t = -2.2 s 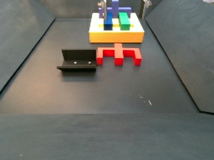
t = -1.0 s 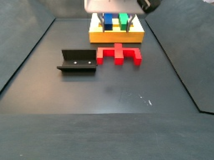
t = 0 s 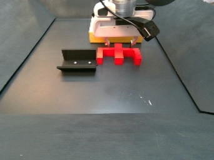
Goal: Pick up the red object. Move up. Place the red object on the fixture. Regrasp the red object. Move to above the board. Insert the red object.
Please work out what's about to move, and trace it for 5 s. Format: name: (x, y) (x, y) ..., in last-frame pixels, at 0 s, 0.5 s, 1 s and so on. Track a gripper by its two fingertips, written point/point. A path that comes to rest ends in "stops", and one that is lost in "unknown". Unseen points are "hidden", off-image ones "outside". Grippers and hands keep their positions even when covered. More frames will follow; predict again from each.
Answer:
red three-pronged block: (119, 54) (119, 54) (121, 53) (121, 52) (122, 46) (122, 41) (122, 37) (115, 33) (104, 32) (94, 36) (84, 40)
gripper: (110, 51)/(129, 50) (109, 51)/(129, 50) (114, 49)/(123, 49) (115, 48)/(124, 48) (114, 48)/(123, 48) (115, 38)/(124, 38) (114, 34)/(124, 34) (108, 24)/(119, 26) (97, 24)/(109, 25) (89, 27)/(100, 29) (79, 29)/(91, 31)

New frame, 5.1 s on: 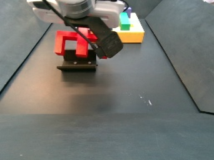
red three-pronged block: (82, 41) (77, 47) (77, 51) (77, 53) stops
gripper: (78, 30)/(89, 31) (72, 38)/(83, 39) (71, 42)/(82, 43) (65, 41)/(89, 44) (62, 36)/(86, 38) (57, 25)/(83, 27) (52, 22)/(78, 23) (52, 24)/(78, 23) (54, 25)/(81, 24) (62, 31)/(87, 31) (63, 36)/(88, 36)

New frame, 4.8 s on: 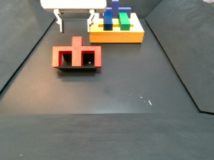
red three-pronged block: (77, 53) (78, 53) (79, 52) (79, 51) (77, 48) (76, 45) (73, 32) (70, 3) hidden hidden hidden
gripper: (63, 33)/(87, 33) (65, 42)/(90, 41) (67, 47)/(91, 46) (73, 45)/(84, 45) (73, 43)/(83, 43) (74, 41)/(85, 41) (67, 25)/(79, 25) outside outside outside outside

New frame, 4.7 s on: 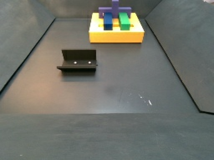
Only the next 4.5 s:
red three-pronged block: hidden hidden hidden (113, 0) (117, 6) (117, 12) (117, 14) (117, 15) (118, 15) (116, 19)
gripper: outside outside outside outside outside (113, 4)/(122, 4) (112, 8)/(120, 8) (112, 8)/(121, 8) (113, 8)/(122, 8) (111, 12)/(120, 12)

